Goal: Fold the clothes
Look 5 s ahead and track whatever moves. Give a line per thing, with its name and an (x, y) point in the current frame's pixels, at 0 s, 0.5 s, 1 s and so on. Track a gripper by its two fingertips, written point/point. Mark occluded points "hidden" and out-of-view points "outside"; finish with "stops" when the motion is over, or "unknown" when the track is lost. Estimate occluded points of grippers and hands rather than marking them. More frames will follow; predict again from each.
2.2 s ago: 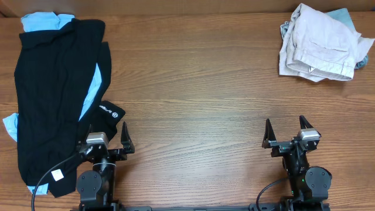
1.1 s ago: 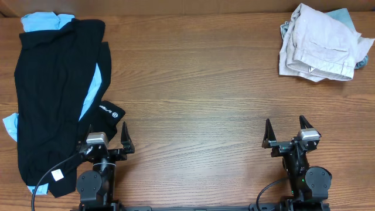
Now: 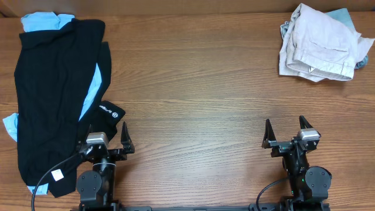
robot's left gripper: (92, 126)/(123, 123) (92, 126)/(123, 123) (92, 126)/(123, 123) (95, 129)/(125, 127) (80, 117)/(116, 115) (86, 98)/(117, 95) (49, 121)/(70, 107) (52, 119)/(69, 112) (62, 125)/(73, 121) (62, 116)/(64, 115) (60, 106)/(60, 106)
robot's right gripper: (267, 120)/(299, 117) (269, 120)/(302, 117) (277, 117)/(311, 118) (273, 117)/(308, 113) (270, 106)/(305, 96) (249, 84)/(275, 75) (240, 87)/(260, 82) (240, 85)/(259, 81) stops

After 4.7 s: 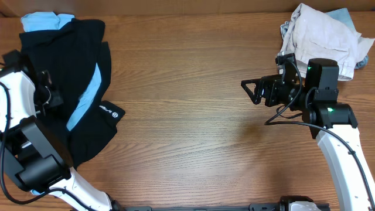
black t-shirt: (52, 95) (50, 92) (105, 83) (140, 76) (175, 68) (209, 61) (204, 59) (199, 57) (193, 55) (195, 60) (197, 69)
robot's left gripper: (57, 109)/(57, 109) (59, 90)/(59, 90) (129, 55)/(129, 55) (201, 43)/(201, 43) (212, 30)/(212, 30) (214, 22)/(214, 22) (208, 13)/(208, 13) (201, 17)/(201, 17) (199, 18)/(199, 18) (196, 21)/(196, 22) (153, 17)/(154, 17)
robot's right gripper: (242, 84)/(261, 80) (243, 83)/(260, 79) (267, 79)/(283, 79) (298, 93)/(315, 98) (287, 94)/(303, 101) (237, 91)/(251, 93) (203, 83)/(218, 84) (193, 76)/(208, 76) (188, 75)/(200, 75) (191, 81)/(191, 81) (234, 94)/(234, 94)

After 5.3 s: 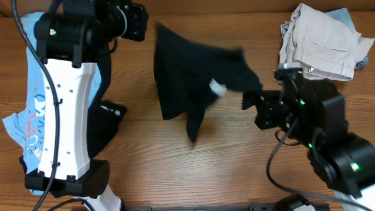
black t-shirt: (198, 78) (218, 106) (221, 105) (216, 124) (213, 134) (213, 134) (212, 134) stops
robot's left gripper: (137, 20)/(142, 20) (125, 26)/(145, 30) (123, 16)/(147, 23) (120, 10)/(146, 17) (118, 13)/(144, 20) (154, 35)/(174, 44) (214, 58)/(226, 77) (233, 75)/(243, 95) (227, 82)/(243, 99) (233, 92)/(250, 106) (235, 97)/(243, 104)
robot's right gripper: (253, 94)/(253, 94) (262, 91)/(262, 91) (262, 69)/(263, 69) (240, 122)/(244, 120) (190, 138)/(198, 132) (227, 111)/(248, 112) (243, 113)/(262, 120) (293, 97)/(310, 114) stops

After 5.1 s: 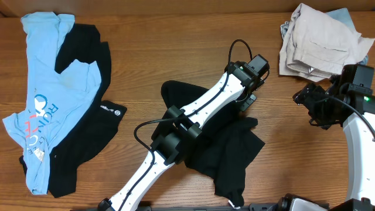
black t-shirt: (210, 134) (212, 127) (216, 119) (216, 119) (210, 114) (206, 98) (192, 45) (182, 75) (230, 97) (225, 53) (220, 9)
robot's left gripper: (236, 99)/(241, 103) (226, 80)/(226, 80) (186, 29)/(186, 29) (176, 30)/(176, 30) (171, 29)/(172, 29) (131, 13)/(131, 13) (64, 2)/(64, 2) (53, 23)/(53, 23) (49, 17)/(49, 17) outside outside
robot's right gripper: (294, 97)/(311, 113) (289, 97)/(305, 111) (248, 97)/(265, 103) (243, 116)/(261, 123) (249, 119)/(250, 120) (256, 85)/(256, 85) (324, 27)/(324, 27) (336, 41)/(336, 41) (367, 49)/(368, 49) outside outside

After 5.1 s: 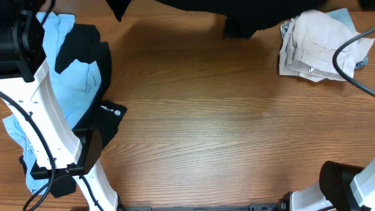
black t-shirt: (220, 3) (216, 42) (208, 64) (202, 74) (197, 87) (195, 93) stops
robot's left gripper: outside (96, 8)/(96, 8) (104, 35)/(104, 35) (113, 81)/(114, 81) (109, 109)/(129, 107) (116, 93)/(136, 92) (123, 103)/(139, 100) (120, 106)/(137, 105) (119, 103)/(133, 102) stops
robot's right gripper: outside (309, 30)/(309, 30) (301, 60)/(301, 60) (289, 111)/(289, 111) (276, 130)/(284, 133) (276, 119)/(285, 123) (274, 116)/(285, 120) stops

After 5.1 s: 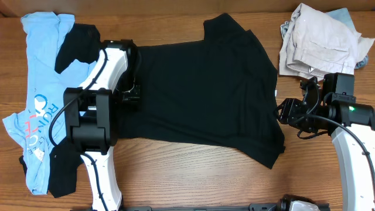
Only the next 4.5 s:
robot's left gripper: (122, 107)/(133, 106) (127, 112)/(130, 112) (124, 103)/(125, 103) (121, 103)/(130, 103) (126, 102)/(129, 102) (122, 101)/(122, 101) (120, 82)/(124, 82) (122, 97)/(126, 97) (117, 96)/(124, 96) (114, 94)/(123, 92)

